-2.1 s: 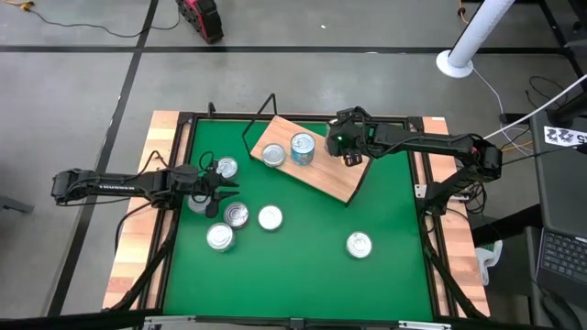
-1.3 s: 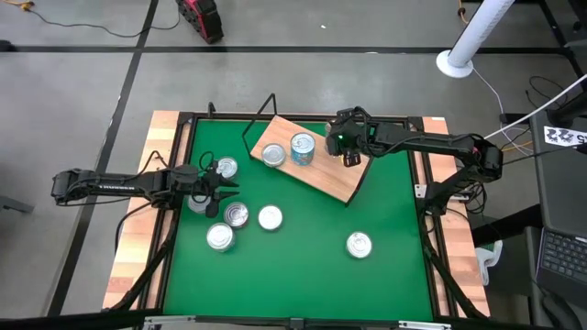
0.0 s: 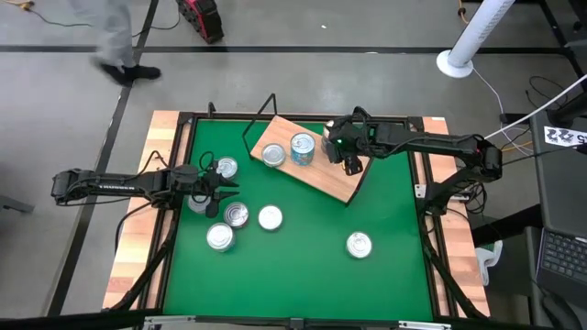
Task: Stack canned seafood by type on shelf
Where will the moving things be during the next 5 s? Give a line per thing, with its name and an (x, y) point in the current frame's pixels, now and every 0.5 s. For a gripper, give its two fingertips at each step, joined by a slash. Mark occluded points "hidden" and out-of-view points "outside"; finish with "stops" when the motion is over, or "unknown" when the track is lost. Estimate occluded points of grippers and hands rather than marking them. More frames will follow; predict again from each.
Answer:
robot's left gripper: (240, 188)/(239, 194) (240, 188)/(239, 194) (240, 188)/(239, 194) (240, 188)/(240, 194) (237, 173)/(239, 179) (235, 167)/(239, 177) (233, 168)/(238, 178) (231, 168)/(236, 178) (233, 170)/(235, 174) (234, 172)/(234, 172) (238, 174)/(238, 174)
robot's right gripper: (339, 155)/(335, 132) (336, 168)/(332, 142) (325, 202)/(322, 175) (323, 227)/(322, 198) (320, 227)/(319, 198) (320, 227)/(319, 198) (320, 227)/(319, 198) (321, 227)/(319, 198) (323, 227)/(320, 197) (338, 215)/(338, 186) (337, 219)/(337, 192)

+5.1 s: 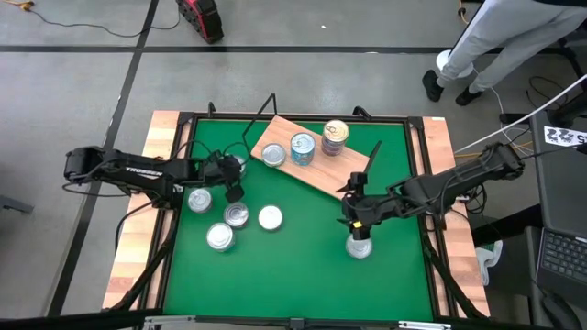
silver can with green label: (235, 168) (244, 175) (253, 182) (263, 185) (285, 185) (304, 184) (309, 176) (313, 168) stops
robot's left gripper: (241, 175)/(241, 175) (249, 182)/(249, 182) (255, 188)/(255, 188) (265, 190)/(265, 190) (286, 192)/(286, 192) (307, 192)/(307, 192) (316, 184)/(316, 184) (316, 174)/(316, 175) (316, 172)/(316, 177) (317, 178)/(318, 185) (318, 186)/(318, 193)
robot's right gripper: (337, 220)/(337, 193) (337, 222)/(337, 196) (334, 223)/(334, 196) (334, 223)/(334, 196) (334, 223)/(334, 196) (334, 223)/(334, 197) (335, 224)/(334, 198) (335, 226)/(334, 200) (338, 235)/(335, 209) (351, 258)/(345, 234) (357, 275)/(353, 250)

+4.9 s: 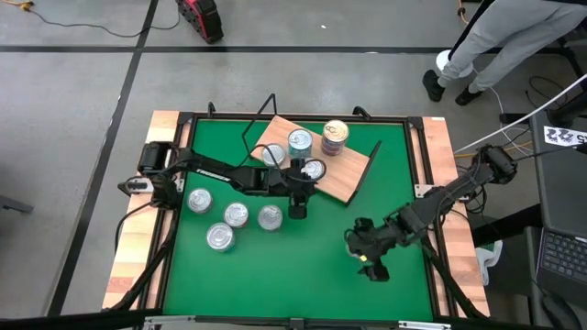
silver can with green label: (359, 245) (359, 245) (359, 245) (359, 245) (359, 244) (359, 237) (359, 232) (358, 230) (354, 229) (351, 230) (336, 229)
robot's right gripper: (357, 273)/(352, 248) (362, 285)/(362, 260) (363, 272)/(363, 253) (361, 264)/(360, 253) (358, 263)/(358, 252) (358, 255)/(358, 245) (360, 250)/(360, 239) (359, 245)/(360, 236) (355, 242)/(355, 242) (352, 243)/(352, 243) (334, 241)/(334, 241)

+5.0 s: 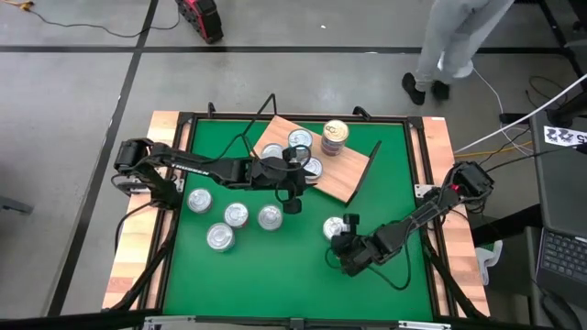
silver can with green label: (336, 229) (323, 222) (310, 215) (301, 202) (302, 185) (309, 170) (311, 166) stops
robot's left gripper: (316, 177)/(317, 184) (314, 185)/(314, 193) (304, 179)/(304, 187) (295, 175)/(295, 183) (293, 177)/(293, 185) (292, 177)/(292, 185) (292, 177)/(291, 186) (292, 177)/(292, 185) (292, 178)/(292, 186) (287, 198)/(286, 206) (280, 213)/(278, 221)
robot's right gripper: (334, 241)/(334, 241) (320, 228)/(320, 228) (311, 223)/(311, 223) (301, 216)/(301, 216) (301, 195)/(301, 195) (310, 179)/(310, 179) (313, 173)/(313, 173) (313, 175)/(313, 174) (313, 177)/(312, 173) stops

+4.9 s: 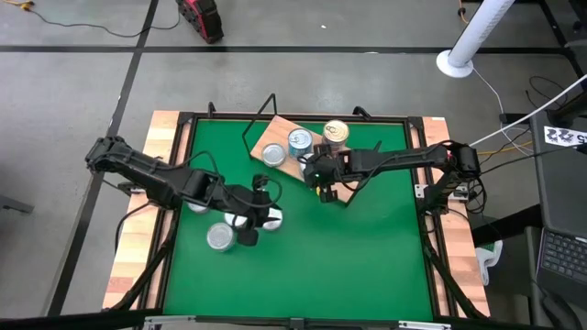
silver can with pink label: (270, 218) (270, 218) (270, 217) (271, 216) (271, 214) (277, 213) (282, 211) (292, 213) (307, 211) (319, 201) (323, 193)
robot's left gripper: (281, 211)/(280, 219) (271, 223)/(269, 231) (268, 229)/(266, 236) (270, 227)/(268, 233) (271, 222)/(270, 228) (272, 219)/(272, 220) (281, 220)/(281, 221) (290, 224)/(290, 224) (304, 221)/(304, 221) (317, 211)/(317, 211) (319, 203)/(319, 203)
robot's right gripper: (314, 174)/(314, 170) (312, 174)/(312, 169) (315, 204)/(314, 200) (317, 217)/(316, 212) (320, 216)/(318, 211) (327, 215)/(326, 210) (336, 209)/(335, 204) (336, 208)/(336, 203) (337, 208)/(336, 203) (337, 206)/(337, 201) (348, 189)/(348, 184)

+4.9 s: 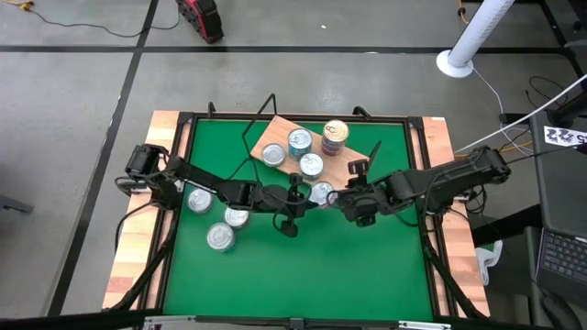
silver can with pink label: (322, 194) (327, 190) (331, 185) stops
robot's left gripper: (318, 205)/(318, 205) (324, 200)/(324, 200) (333, 190)/(333, 190) (333, 190)/(333, 191) (335, 187)/(334, 193) (315, 192)/(315, 199) (268, 212)/(268, 219) (246, 222)/(249, 227) stops

